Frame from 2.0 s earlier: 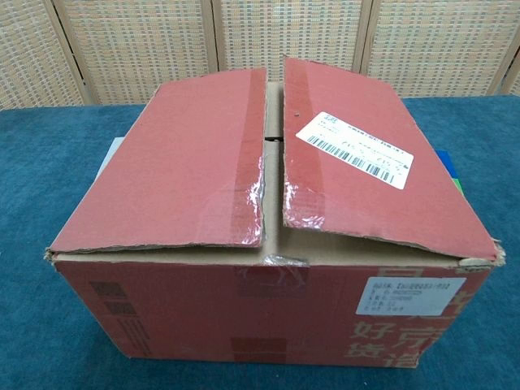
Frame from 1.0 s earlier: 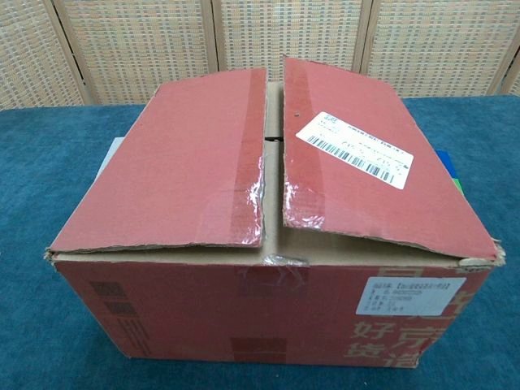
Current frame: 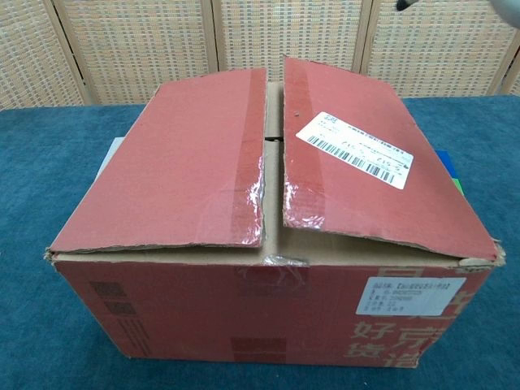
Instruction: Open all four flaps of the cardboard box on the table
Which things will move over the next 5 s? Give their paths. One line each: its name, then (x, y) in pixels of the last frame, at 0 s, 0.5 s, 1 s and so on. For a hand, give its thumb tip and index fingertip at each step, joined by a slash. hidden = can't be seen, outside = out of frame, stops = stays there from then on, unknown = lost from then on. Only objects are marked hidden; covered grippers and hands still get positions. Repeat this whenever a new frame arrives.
red cardboard box: (275, 221) (275, 221) (275, 221) (275, 221) (275, 221) (276, 220) (280, 216) (290, 206) (297, 206) (294, 214) (292, 214)
right hand: (487, 0)/(409, 0) (354, 11)/(300, 41) (309, 72)/(266, 95) (301, 94)/(266, 119) (301, 95)/(285, 129) (319, 53)/(306, 93) (370, 0)/(357, 30) outside outside outside outside

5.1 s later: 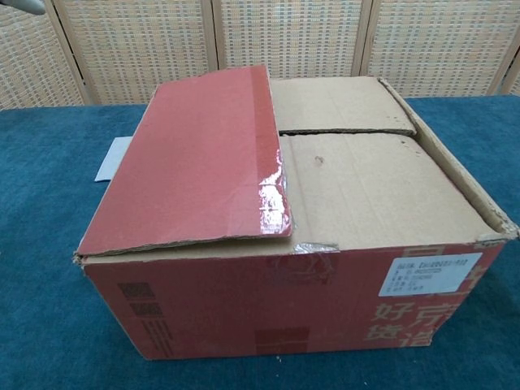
red cardboard box: (292, 214) (292, 214) (292, 214) (292, 214) (292, 214) (292, 214) (287, 212) (277, 208) (269, 208) (271, 215) (272, 215)
left hand: (42, 10)/(73, 0) (55, 0)/(109, 5) (205, 1)/(282, 42) (276, 26)/(326, 94) (266, 68)/(293, 133) (245, 59)/(269, 116) (201, 14)/(228, 68) (114, 0)/(148, 20) (26, 0)/(63, 13) (37, 11)/(72, 3) (110, 44)/(144, 6)

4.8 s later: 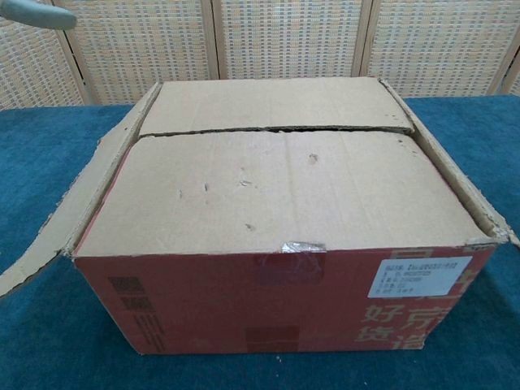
red cardboard box: (272, 215) (272, 215) (272, 215) (272, 215) (272, 215) (273, 200) (274, 196) (274, 200) (273, 215) stops
left hand: (74, 21)/(106, 0) (163, 79)/(201, 14) (196, 128)/(236, 58) (201, 141)/(234, 71) (200, 128)/(226, 59) (183, 41)/(205, 12) (184, 15)/(205, 0) (178, 11)/(202, 0) (180, 18)/(202, 7) (186, 11)/(194, 44) (201, 36)/(201, 91)

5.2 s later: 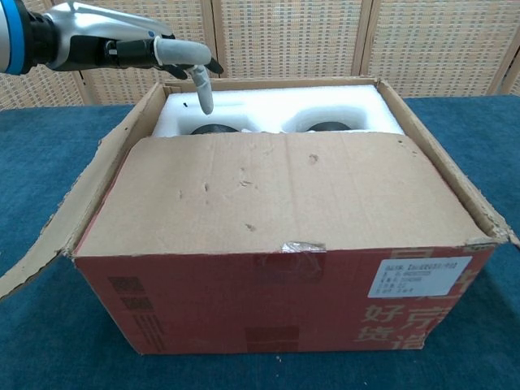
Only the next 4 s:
red cardboard box: (273, 215) (273, 215) (273, 215) (274, 210) (275, 193) (270, 177) (272, 209) (277, 237) (279, 237)
left hand: (209, 55)/(208, 111) (216, 96)/(212, 141) (211, 73)/(211, 126) (193, 15)/(204, 88) (183, 0)/(203, 43) outside (141, 86)/(223, 0) (102, 65)/(179, 20) outside

